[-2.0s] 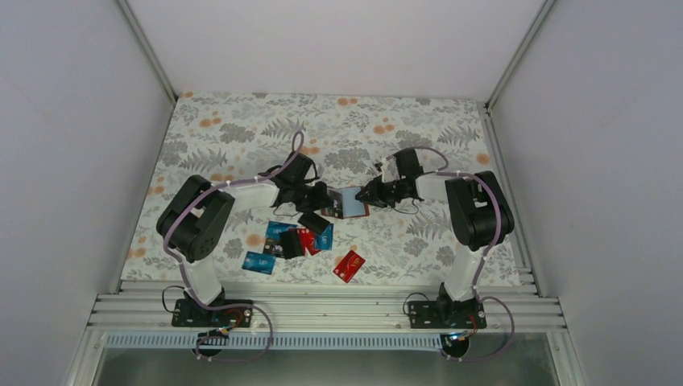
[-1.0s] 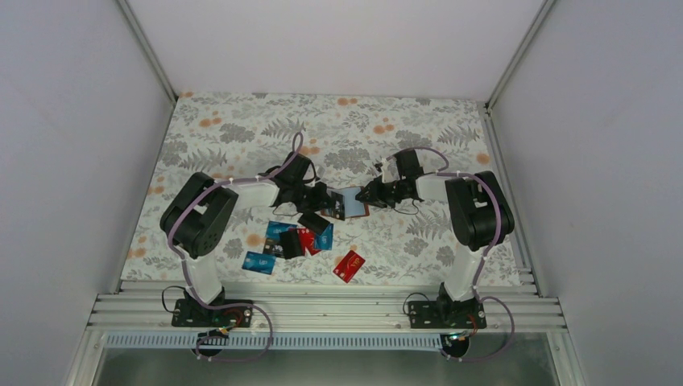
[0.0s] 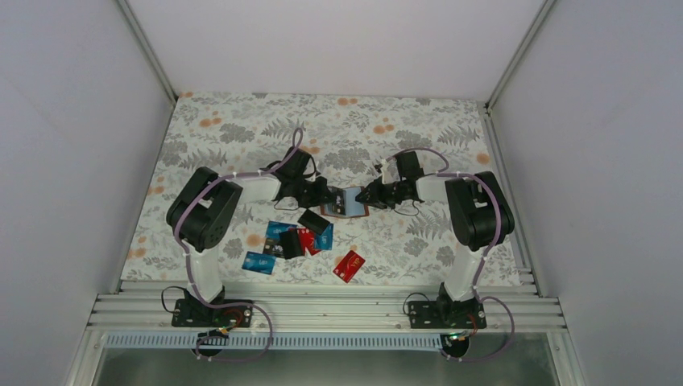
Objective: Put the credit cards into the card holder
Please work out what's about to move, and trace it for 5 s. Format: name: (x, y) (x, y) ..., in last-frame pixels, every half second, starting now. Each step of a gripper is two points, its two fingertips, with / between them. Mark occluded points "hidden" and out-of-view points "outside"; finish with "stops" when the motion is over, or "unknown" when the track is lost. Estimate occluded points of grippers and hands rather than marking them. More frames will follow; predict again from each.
robot's left gripper: (334, 200)/(335, 200) (335, 200)/(336, 199) (339, 200)/(339, 200) (341, 200)/(341, 200) (341, 200)/(341, 200) (341, 199)/(342, 199) (341, 200)/(341, 200) (342, 200)/(343, 200) (344, 200)/(344, 200) (343, 202)/(351, 201) (337, 202)/(355, 201)
robot's right gripper: (356, 200)/(360, 201) (356, 200)/(360, 202) (364, 199)/(369, 201) (370, 204)/(372, 205) (365, 207)/(366, 207) stops

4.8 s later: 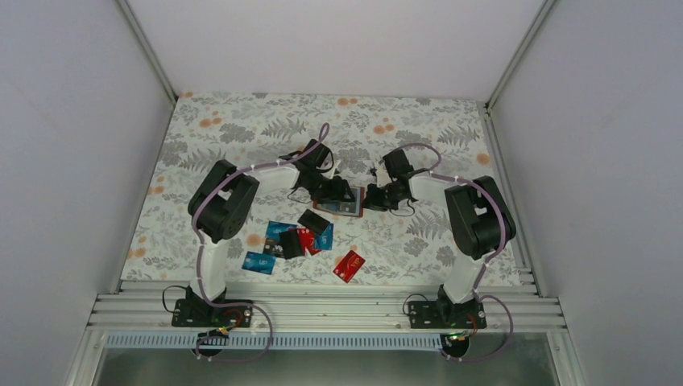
robot's left gripper: (341, 202)/(354, 200) (328, 199)/(350, 199) (338, 198)/(345, 198) (340, 199)/(345, 199) (339, 202)/(343, 202) (339, 202)/(343, 202) (340, 202)/(343, 202) (340, 202)/(344, 202) (333, 194)/(339, 194) (321, 193)/(327, 194) (318, 206)/(323, 207)
robot's right gripper: (362, 205)/(363, 205) (359, 203)/(363, 203) (357, 194)/(364, 195) (356, 193)/(363, 194) (350, 195)/(358, 197) (349, 199)/(358, 201) (349, 201)/(357, 203) (350, 202)/(352, 203) (352, 200)/(353, 200) (358, 196)/(359, 196) (349, 193)/(355, 194)

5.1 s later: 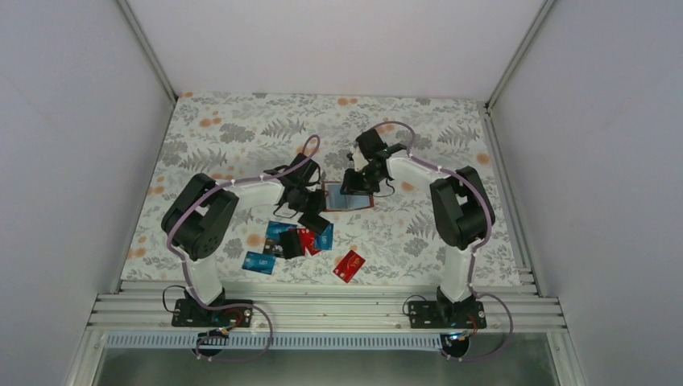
robot's left gripper: (319, 207)/(324, 208) (317, 209)/(322, 209) (308, 201)/(315, 202) (303, 221)/(316, 223) (333, 246)/(345, 252) (340, 256)/(351, 262) (347, 261)/(357, 267) (347, 264)/(358, 270) (347, 264)/(357, 270) (347, 267)/(357, 272) (348, 272)/(357, 277)
robot's right gripper: (341, 192)/(350, 193) (330, 193)/(340, 193) (331, 188)/(343, 188) (347, 214)/(359, 214) (356, 259)/(369, 261) (353, 278)/(367, 283) (349, 278)/(363, 284) (347, 282)/(361, 289) (347, 283)/(359, 290) (349, 284)/(357, 289) (352, 284)/(353, 285)

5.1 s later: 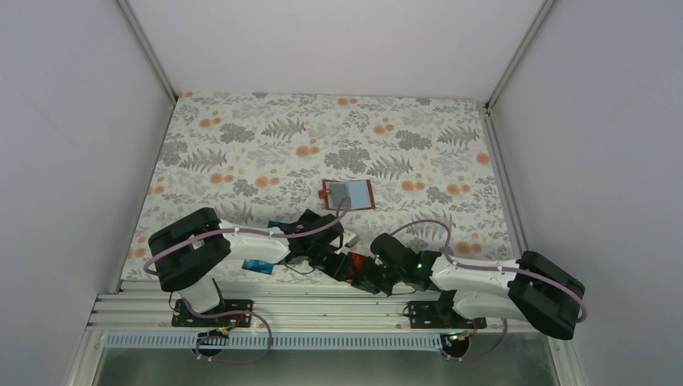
red VIP credit card: (355, 267) (355, 238) (358, 190) (351, 166) (348, 165) (346, 166) (342, 171) (338, 178) (333, 182) (336, 188) (338, 193)
robot's left gripper: (348, 272)/(357, 277) (347, 249)/(357, 255) (328, 196)/(338, 199) (323, 170)/(329, 173) (329, 166)/(332, 170) (331, 164)/(332, 169) (335, 167)/(335, 168) (330, 176)/(330, 177) (328, 181)/(328, 182) (344, 183)/(344, 183) (337, 191)/(337, 191)
robot's right gripper: (352, 282)/(353, 283) (351, 255)/(352, 256) (357, 207)/(358, 207) (353, 185)/(353, 185) (351, 185)/(351, 184) (349, 187)/(349, 187) (346, 190)/(346, 190) (346, 184)/(350, 179) (373, 164)/(383, 166) (373, 181)/(381, 184) (368, 191)/(376, 195)

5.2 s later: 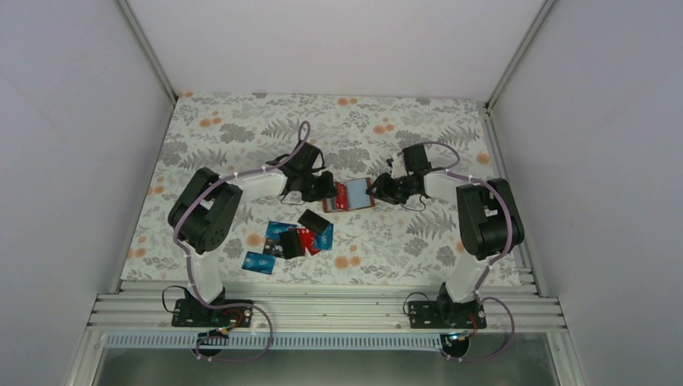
red VIP credit card: (339, 196) (340, 195) (340, 194) (340, 193) (342, 192) (344, 192) (348, 192) stops

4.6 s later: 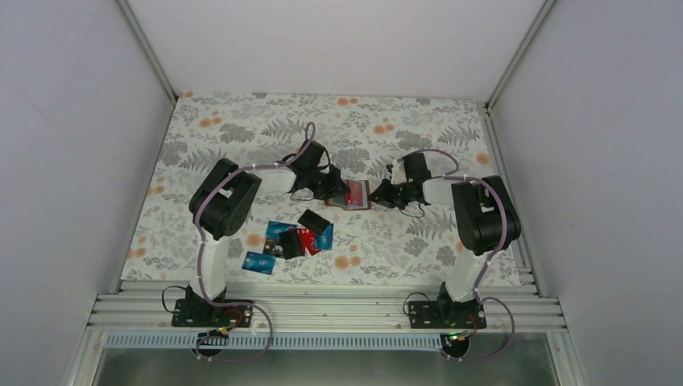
robot's left gripper: (350, 192)/(350, 192) (348, 197)/(352, 195) (347, 197)/(355, 193) (337, 197)/(356, 191) (335, 186)/(348, 185) (337, 194)/(343, 194) stops
robot's right gripper: (369, 199)/(370, 199) (367, 201)/(368, 202) (366, 202)/(367, 203) (365, 204)/(367, 204) (366, 202)/(372, 204) (362, 197)/(367, 199) (360, 195)/(365, 197) (358, 195)/(363, 198) (354, 201)/(359, 203) (351, 202)/(356, 204) (352, 202)/(352, 202)

